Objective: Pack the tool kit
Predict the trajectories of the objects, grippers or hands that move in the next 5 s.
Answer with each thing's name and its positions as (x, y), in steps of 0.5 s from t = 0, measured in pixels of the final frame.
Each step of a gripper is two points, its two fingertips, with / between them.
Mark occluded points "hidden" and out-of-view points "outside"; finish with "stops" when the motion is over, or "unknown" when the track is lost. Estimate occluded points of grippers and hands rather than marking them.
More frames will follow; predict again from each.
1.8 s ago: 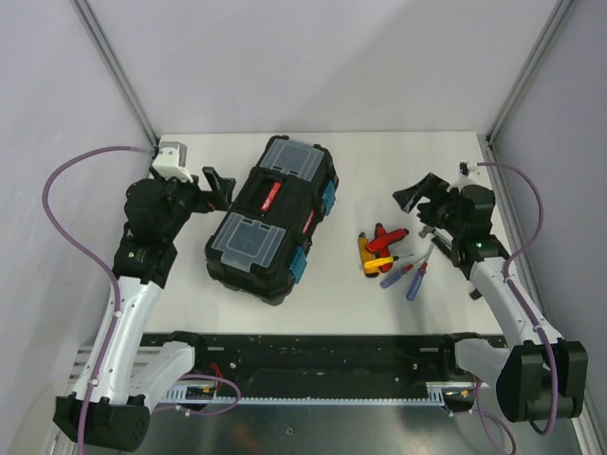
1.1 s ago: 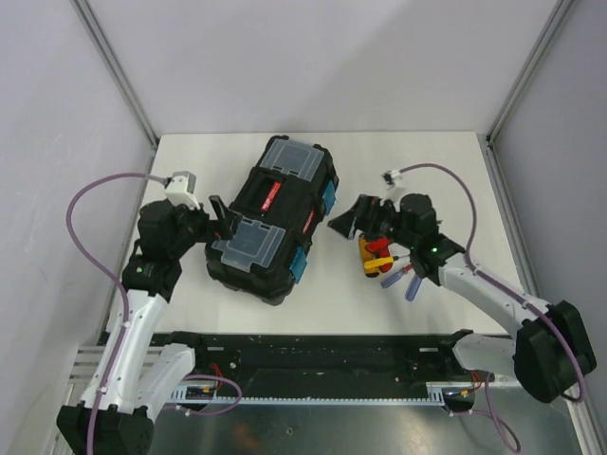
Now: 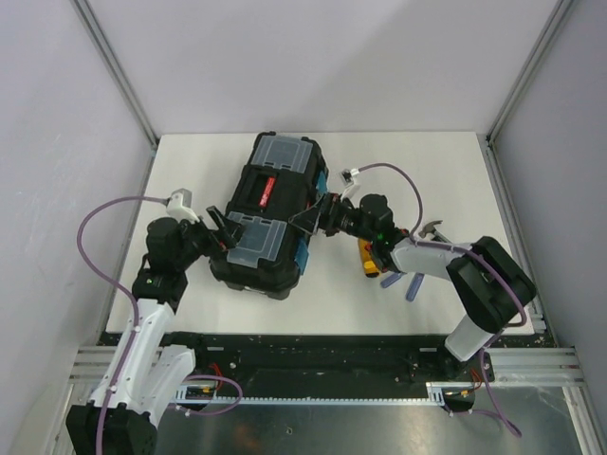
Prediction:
robot's left gripper: (222, 232)/(246, 225) (230, 227)/(253, 219) (228, 222)/(253, 217) (230, 231)/(254, 224) (234, 233)/(256, 222) (238, 236)/(258, 222) (238, 236)/(258, 223) (237, 235)/(258, 224) (237, 234)/(259, 224) (232, 229)/(255, 219) (229, 226)/(253, 216)
robot's right gripper: (290, 219)/(304, 219) (302, 178)/(317, 185) (341, 197)/(350, 213) (318, 229)/(321, 249) (321, 236)/(321, 259) (318, 227)/(315, 251) (318, 229)/(316, 250) (319, 231)/(319, 250) (317, 231)/(319, 248) (309, 226)/(312, 244) (300, 228)/(305, 245)

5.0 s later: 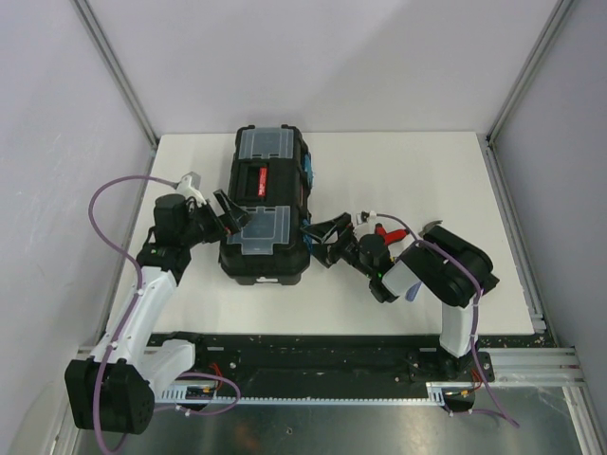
black toolbox with blue latches: (267, 207) (266, 207) (266, 207) (270, 206) (275, 205) (280, 205) stops
robot's left gripper: (229, 226)/(253, 216) (228, 224)/(252, 215) (228, 222)/(253, 214) (230, 219)/(256, 211) (239, 213)/(267, 206) (243, 213)/(272, 206) stops
robot's right gripper: (300, 228)/(305, 245) (299, 230)/(303, 245) (300, 230)/(305, 244) (302, 229)/(310, 244) (310, 230)/(321, 244) (315, 228)/(330, 242) (329, 233)/(348, 247) (320, 240)/(341, 251) (315, 230)/(332, 241) (317, 228)/(332, 240) (318, 236)/(335, 248)

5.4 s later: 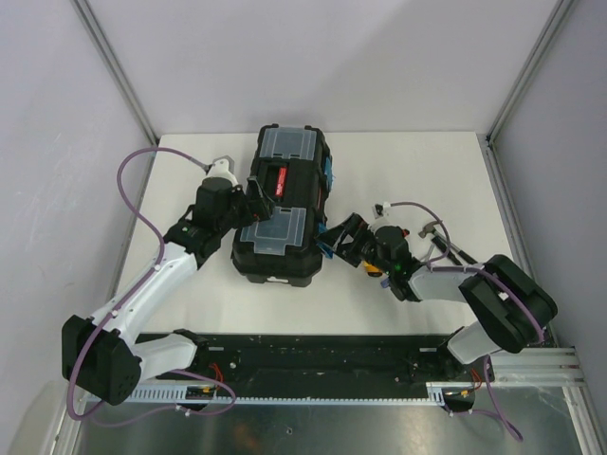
robot's right gripper: (315, 235)/(330, 247) (319, 233)/(330, 246) (318, 233)/(328, 247) (316, 227)/(325, 240) (318, 230)/(329, 242) (322, 207)/(342, 214) (318, 228)/(340, 233) (318, 233)/(340, 236) (340, 230)/(359, 232) (336, 248)/(347, 251) (331, 251)/(340, 254)

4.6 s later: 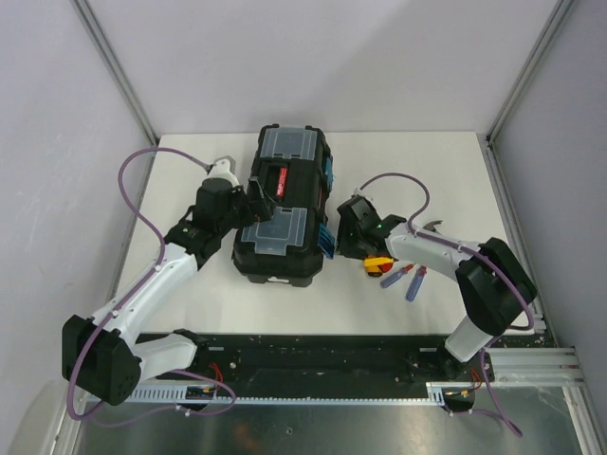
robot's right gripper: (334, 252)/(344, 254) (330, 250)/(339, 253) (332, 243)/(345, 261) (319, 230)/(329, 250) (316, 232)/(328, 250) (316, 235)/(328, 250) (315, 229)/(327, 244) (327, 236)/(339, 250) (335, 239)/(342, 255) (352, 232)/(362, 249) (358, 211)/(374, 228)

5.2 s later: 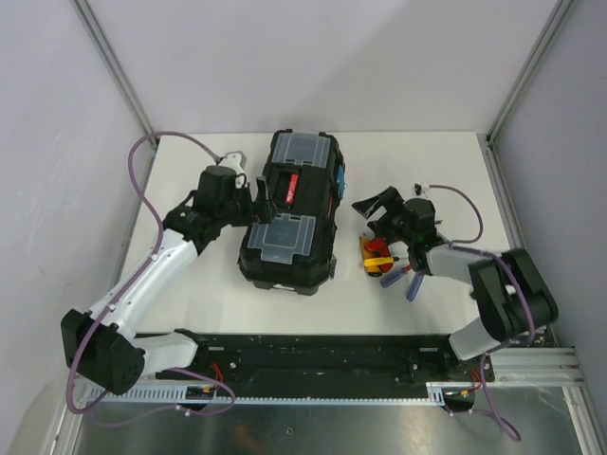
robot's left gripper: (242, 212)/(274, 209) (236, 178)/(267, 173) (252, 180)/(281, 176) (253, 189)/(282, 185) (248, 183)/(279, 180) (253, 180)/(285, 180) stops
robot's right gripper: (355, 204)/(368, 222) (344, 178)/(348, 196) (334, 175)/(335, 192) (331, 175)/(332, 190) (328, 173)/(332, 188) (332, 175)/(338, 191) (332, 174)/(335, 188) (331, 170)/(332, 184) (331, 171)/(336, 185) (331, 170)/(339, 181) (332, 167)/(339, 179)

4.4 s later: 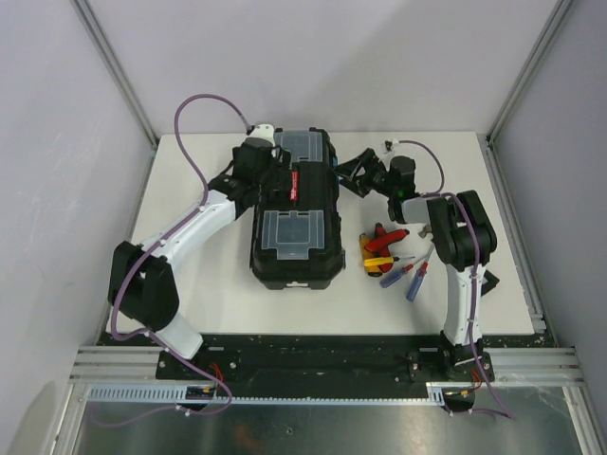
robot's right gripper: (331, 170)/(339, 181) (333, 167)/(339, 179) (331, 167)/(328, 183) (330, 168)/(328, 183) (329, 166)/(332, 181) (331, 163)/(339, 176) (338, 167)/(349, 182) (351, 167)/(362, 181) (343, 169)/(356, 182) (338, 168)/(353, 179) (338, 166)/(350, 178)

